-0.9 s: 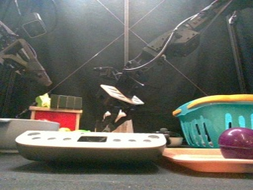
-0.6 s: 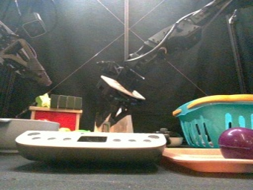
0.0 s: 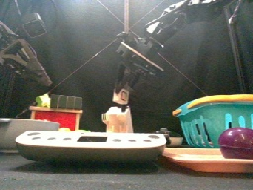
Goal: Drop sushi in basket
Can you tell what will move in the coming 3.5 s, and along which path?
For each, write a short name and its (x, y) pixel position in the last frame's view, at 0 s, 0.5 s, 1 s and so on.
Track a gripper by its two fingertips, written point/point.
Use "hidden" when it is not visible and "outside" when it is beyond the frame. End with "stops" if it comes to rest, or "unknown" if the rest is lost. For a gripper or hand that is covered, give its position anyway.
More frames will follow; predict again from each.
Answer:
toy sushi roll: (121, 96) (150, 84) (186, 93) hidden (200, 133) (200, 135) (201, 138) (201, 140)
right gripper: (116, 91)/(126, 92) (145, 80)/(156, 82) (181, 89)/(192, 92) (190, 113)/(201, 115) (194, 128)/(205, 129) (193, 129)/(208, 130) (191, 128)/(210, 130) (189, 128)/(211, 130)

